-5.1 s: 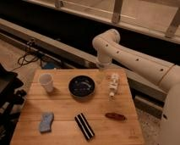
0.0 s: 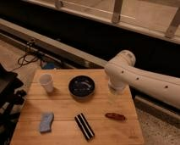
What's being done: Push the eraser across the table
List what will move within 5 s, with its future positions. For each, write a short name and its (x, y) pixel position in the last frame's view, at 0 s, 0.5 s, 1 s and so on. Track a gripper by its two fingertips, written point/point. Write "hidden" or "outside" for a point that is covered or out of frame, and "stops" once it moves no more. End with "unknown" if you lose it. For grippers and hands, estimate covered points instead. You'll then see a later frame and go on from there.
robot's right gripper: (110, 105)/(120, 88) (112, 106)/(120, 93) (116, 106)/(121, 97) (119, 105)/(123, 99) (121, 104)/(123, 101) (122, 105)/(124, 102) (119, 105)/(122, 102) (104, 107)/(107, 104) (89, 117)/(91, 113) (89, 121)/(91, 117) (91, 119)/(93, 116)

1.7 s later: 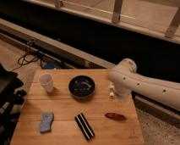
robot's right gripper: (120, 104)/(122, 101) (121, 105)/(124, 101) (122, 105)/(125, 102) (114, 106)/(116, 103) (98, 109)/(100, 106) (88, 121)/(90, 117) (90, 119)/(92, 116) (91, 119)/(93, 115) (92, 119)/(94, 116) (91, 123)/(93, 120) (90, 126)/(92, 122)

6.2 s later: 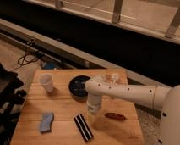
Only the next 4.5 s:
black eraser with white stripes: (84, 128) (84, 128) (84, 128) (82, 128) (76, 129) (68, 129) (64, 129) (60, 128) (55, 128) (52, 129)
robot's right gripper: (91, 122)/(91, 121) (92, 121)/(92, 120) (91, 124)/(92, 123) (89, 128)/(89, 127) (81, 131)/(81, 130) (73, 132)/(74, 131) (71, 129)/(72, 128) (66, 130)/(66, 129) (59, 130)/(59, 128) (55, 128)/(56, 126)

